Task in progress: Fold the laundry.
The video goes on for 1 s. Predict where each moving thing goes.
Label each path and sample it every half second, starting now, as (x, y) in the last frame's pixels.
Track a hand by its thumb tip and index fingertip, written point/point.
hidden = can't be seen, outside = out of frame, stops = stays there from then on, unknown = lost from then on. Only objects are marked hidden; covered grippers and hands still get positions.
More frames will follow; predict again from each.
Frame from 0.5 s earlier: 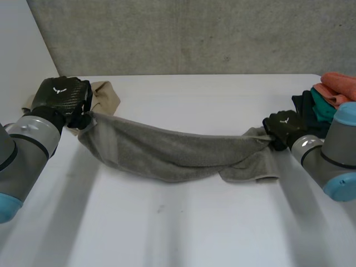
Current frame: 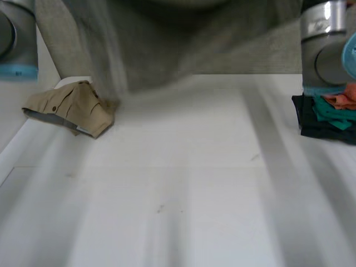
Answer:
gray towel: (161, 28) (175, 111) (181, 121)
right robot hand: outside (257, 123)/(251, 115) (278, 137)/(275, 130)

